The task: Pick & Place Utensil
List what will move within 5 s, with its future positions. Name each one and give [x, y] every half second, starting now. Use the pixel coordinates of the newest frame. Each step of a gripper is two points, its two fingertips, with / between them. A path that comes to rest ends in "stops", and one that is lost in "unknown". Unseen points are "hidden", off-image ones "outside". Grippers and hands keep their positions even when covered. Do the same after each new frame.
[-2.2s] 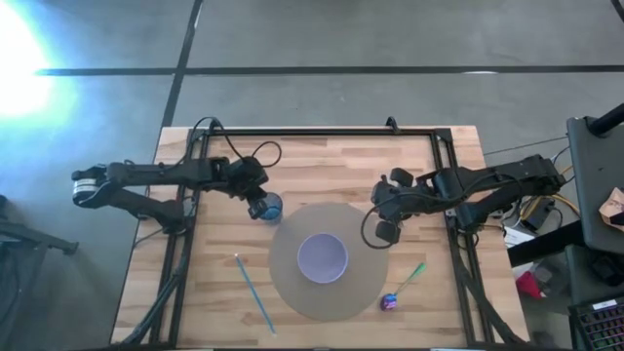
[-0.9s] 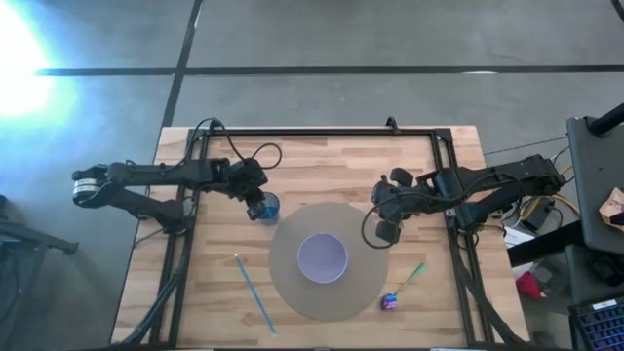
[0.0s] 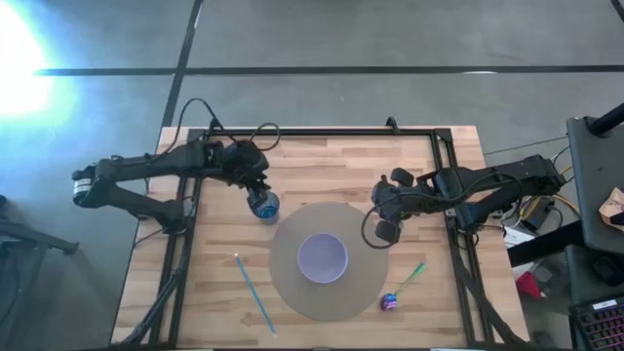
dark metal fork: [392, 203] [392, 203] [392, 203] [392, 203] [392, 203] [392, 203] [392, 203] [391, 203] [392, 200] [386, 203] [371, 210]
robot's left gripper: [266, 177]/[270, 186] [271, 178]/[274, 188] [274, 199]/[275, 210] [276, 224]/[274, 236] [277, 236]/[275, 248] [277, 239]/[274, 251] [274, 240]/[272, 252] [274, 241]/[271, 252] [273, 241]/[271, 252] [278, 241]/[276, 253] [291, 222]/[291, 234]
robot's right gripper: [374, 211]/[375, 206] [387, 213]/[391, 205] [395, 213]/[402, 206] [390, 204]/[398, 199] [389, 204]/[397, 200] [386, 206]/[393, 202] [386, 208]/[394, 204] [390, 205]/[392, 204] [392, 202]/[392, 202] [386, 205]/[386, 205] [367, 215]/[367, 214]

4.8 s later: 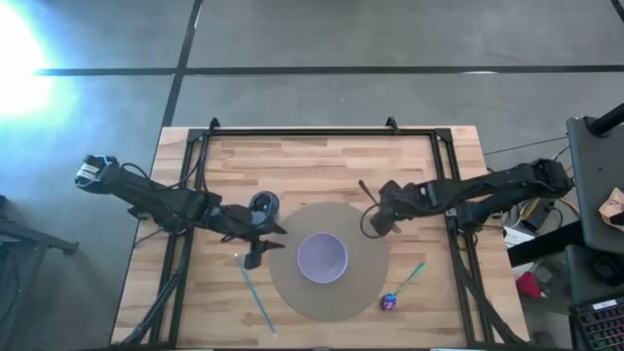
dark metal fork: [380, 208] [356, 214] [345, 217] [332, 221] [328, 219] [324, 217] [323, 216] [323, 216] [322, 215] [318, 222] [314, 230]
robot's left gripper: [286, 233]/[285, 245] [297, 219]/[298, 230] [307, 215]/[309, 226] [313, 210]/[316, 221] [316, 203]/[321, 213] [318, 199]/[322, 209] [321, 203]/[322, 204] [323, 207]/[323, 207] [323, 211]/[323, 211] [324, 216]/[324, 216] [318, 222]/[318, 222]
robot's right gripper: [379, 211]/[379, 211] [356, 219]/[356, 219] [344, 223]/[345, 223] [330, 222]/[330, 222] [324, 218]/[324, 218] [318, 213]/[318, 213] [321, 212]/[321, 212] [320, 214]/[322, 212] [330, 220]/[335, 211] [346, 217]/[353, 205] [347, 218]/[353, 208]

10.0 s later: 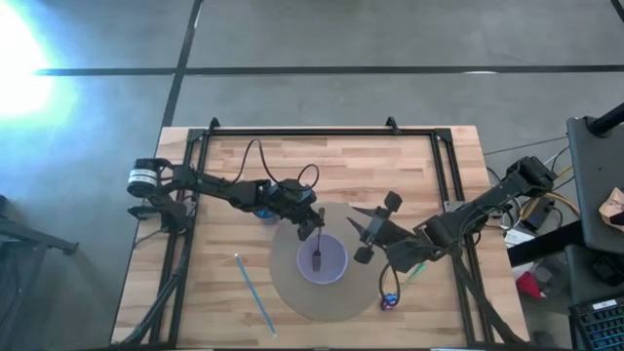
robot's left gripper: [323, 220]/[324, 224] [322, 219]/[324, 224] [323, 216]/[325, 221] [316, 209]/[317, 216] [306, 208]/[305, 216] [299, 222]/[297, 230] stops
robot's right gripper: [348, 217]/[353, 208] [348, 216]/[352, 209] [348, 217]/[353, 209] [348, 223]/[351, 214] [363, 232]/[365, 220] [386, 256]/[385, 244] [389, 279]/[387, 267] [395, 299]/[391, 286] [402, 299]/[398, 288] [404, 295]/[400, 284] [403, 290]/[401, 287]

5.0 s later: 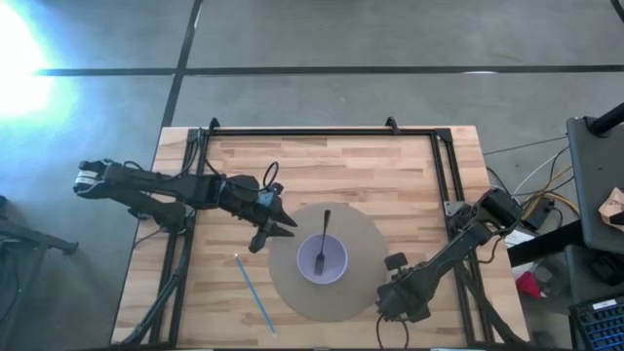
iridescent spoon: hidden hidden [388, 277] [370, 263] [359, 231] [353, 207] [345, 193] [341, 192] stops
robot's left gripper: [296, 226]/[294, 234] [294, 228]/[292, 235] [295, 229]/[294, 236] [305, 219]/[306, 225] [307, 215]/[307, 220] [308, 200]/[309, 205] [309, 197]/[310, 204] [317, 200]/[320, 210] [325, 202]/[328, 212] [324, 205]/[325, 208] [324, 202]/[324, 203]
robot's right gripper: [403, 290]/[401, 287] [401, 288]/[401, 288] [388, 285]/[388, 285] [363, 272]/[363, 272] [359, 233]/[359, 233] [353, 204]/[353, 204] [344, 191]/[344, 191] [340, 191]/[340, 191] stops

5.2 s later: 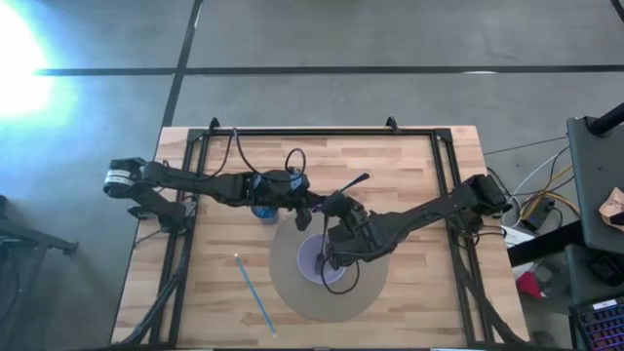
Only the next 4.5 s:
iridescent spoon: [337, 194] [336, 200] [334, 197] [331, 194] [327, 192] [319, 189] [312, 189] [311, 198] [308, 211] [307, 220]
robot's left gripper: [323, 202]/[324, 202] [324, 204]/[324, 204] [322, 199]/[322, 199] [322, 197]/[322, 197] [316, 194]/[316, 194] [307, 191]/[307, 191] [298, 187]/[298, 187] [303, 199]/[303, 199] [303, 216]/[303, 216] [301, 220]/[301, 220]
robot's right gripper: [337, 190]/[337, 190] [339, 191]/[334, 188] [341, 190]/[337, 186] [346, 186]/[342, 180] [353, 178]/[350, 171] [367, 166]/[368, 157] [363, 193]/[366, 184] [364, 204]/[367, 195] [361, 220]/[364, 212] [337, 235]/[341, 225]

